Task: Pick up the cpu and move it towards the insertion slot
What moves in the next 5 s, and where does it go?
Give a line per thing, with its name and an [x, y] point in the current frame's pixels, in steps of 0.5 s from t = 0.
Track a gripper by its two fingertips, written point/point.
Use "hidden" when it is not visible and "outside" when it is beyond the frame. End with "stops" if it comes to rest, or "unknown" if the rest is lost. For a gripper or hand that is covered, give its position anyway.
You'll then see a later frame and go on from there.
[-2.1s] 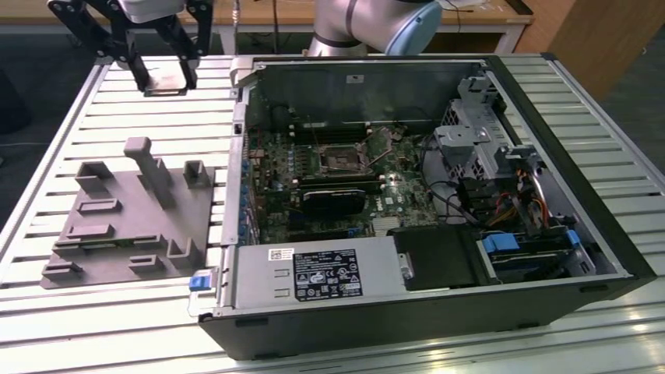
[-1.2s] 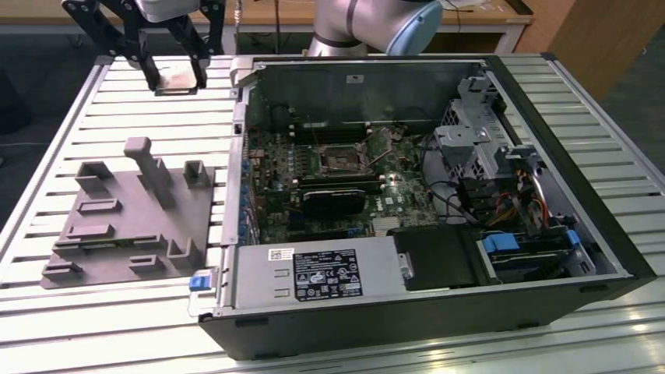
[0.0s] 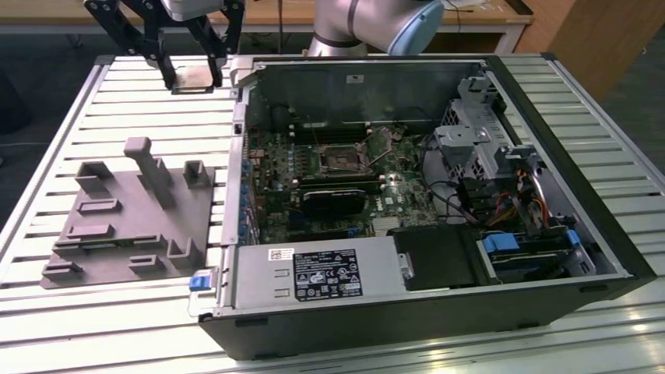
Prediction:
square silver CPU: [192, 79] [198, 78] [204, 78] [210, 77] [215, 76] [220, 76] [225, 75] [231, 75] [236, 74] [241, 74] [246, 72]
gripper: [217, 85]/[177, 86] [223, 84]/[183, 85] [228, 84]/[188, 84] [233, 83]/[194, 84] [238, 82]/[199, 83] [243, 82]/[204, 83] [248, 81]/[209, 82] [254, 81]/[215, 81] [258, 80]/[220, 81] [264, 80]/[225, 81] [269, 79]/[230, 80]

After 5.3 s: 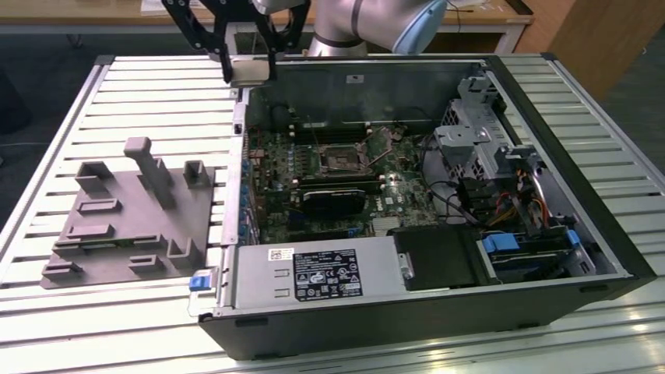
square silver CPU: [249, 72] [255, 71] [261, 70] [267, 69] [273, 68] [281, 67] [290, 65] [298, 63] [304, 61] [312, 58] [320, 56]
gripper: [272, 79]/[233, 80] [277, 78]/[238, 79] [281, 78]/[243, 78] [286, 77]/[249, 77] [293, 75]/[256, 75] [302, 73]/[265, 73] [310, 71]/[273, 72] [317, 70]/[281, 70] [323, 68]/[288, 68] [330, 65]/[294, 66] [337, 63]/[303, 63]

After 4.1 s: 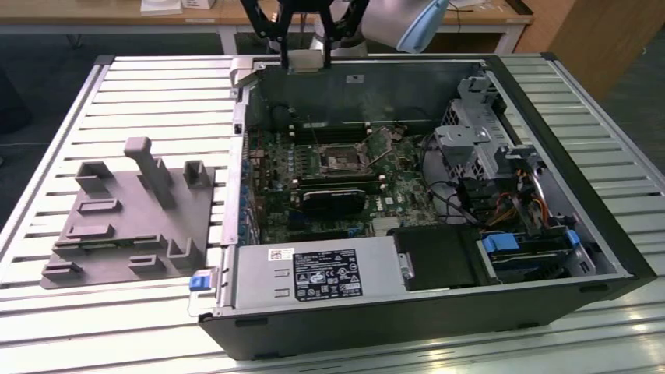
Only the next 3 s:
square silver CPU: [306, 60] [314, 58] [322, 56] [329, 53] [337, 51] [346, 48] [352, 47]
gripper: [325, 67]/[289, 68] [331, 65]/[296, 65] [339, 62]/[304, 63] [347, 59]/[314, 60] [354, 56]/[321, 56] [363, 55]/[331, 55] [371, 53]/[339, 54]

